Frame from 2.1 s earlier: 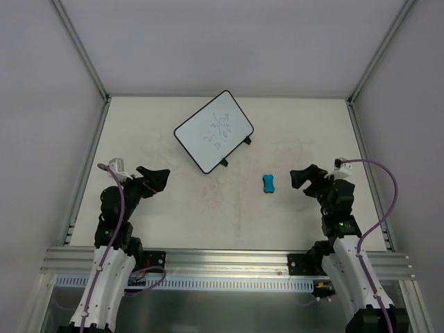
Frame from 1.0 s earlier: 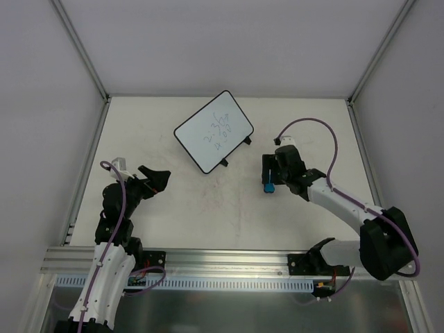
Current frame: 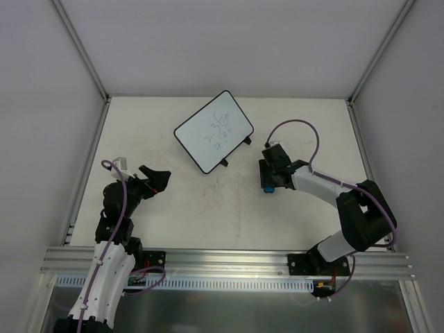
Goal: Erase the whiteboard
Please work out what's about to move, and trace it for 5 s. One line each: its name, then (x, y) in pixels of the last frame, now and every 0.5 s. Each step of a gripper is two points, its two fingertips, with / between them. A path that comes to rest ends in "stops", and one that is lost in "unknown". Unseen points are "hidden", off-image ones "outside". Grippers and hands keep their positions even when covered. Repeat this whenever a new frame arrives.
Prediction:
blue bone-shaped eraser: (268, 184) (268, 183) (268, 180) (256, 149) (244, 125) (235, 112) (230, 111) (225, 111) (219, 109) (216, 108) (212, 112)
left gripper: (171, 173)/(156, 171) (172, 171)/(158, 169) (174, 166)/(161, 165) (177, 147)/(164, 145) (179, 134)/(168, 132) (182, 130)/(174, 128) (184, 129)/(177, 128) (184, 131)/(179, 129) stops
right gripper: (263, 187)/(274, 187) (264, 186)/(274, 186) (264, 183)/(273, 183) (254, 156)/(261, 156) (243, 132)/(249, 132) (232, 114)/(239, 116) (227, 112)/(234, 113) (222, 113)/(229, 113) (217, 110)/(223, 111) (213, 110)/(220, 111) (209, 113)/(216, 115)

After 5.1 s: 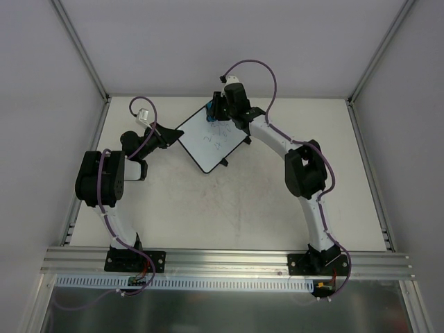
blue bone-shaped eraser: (211, 112) (224, 115) (238, 119) (225, 120) (200, 125) (198, 126) (229, 122) (239, 128) (224, 130) (206, 133) (196, 136)
right gripper: (208, 114)/(215, 115) (221, 116)/(228, 118) (236, 119)/(241, 123) (222, 122)/(229, 123) (198, 128)/(205, 126) (196, 128)/(203, 127) (227, 123)/(233, 126) (237, 128)/(242, 131) (222, 131)/(228, 132) (204, 135)/(211, 135) (194, 139)/(201, 137)

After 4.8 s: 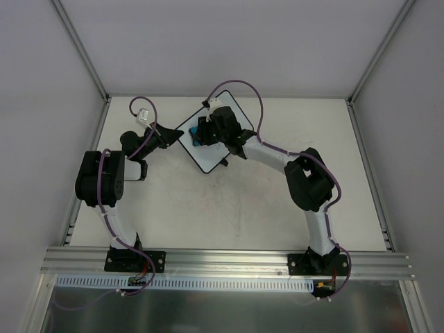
blue bone-shaped eraser: (196, 136) (196, 136) (202, 134) (223, 135) (231, 138) (222, 142) (208, 148) (198, 160) (201, 179) (235, 182) (256, 185)
right gripper: (194, 139)/(201, 137) (194, 139)/(201, 137) (199, 136)/(206, 135) (221, 135)/(227, 138) (229, 139)/(235, 142) (220, 144)/(226, 145) (206, 151)/(213, 149) (196, 163)/(203, 159) (200, 182)/(206, 178) (233, 184)/(240, 182) (252, 187)/(261, 186)

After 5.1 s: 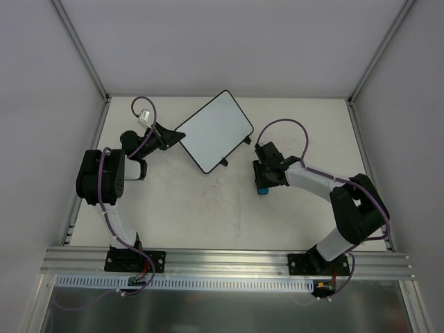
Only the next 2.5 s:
left gripper: (186, 135)/(179, 132) (187, 135)/(178, 131) (189, 135)/(178, 132) (182, 135)/(169, 132) (171, 160)/(159, 158) (169, 171)/(156, 171)
right gripper: (257, 187)/(266, 187) (253, 189)/(270, 186) (252, 189)/(271, 186) (259, 185)/(273, 184) (270, 194)/(282, 194) (274, 203)/(286, 204)

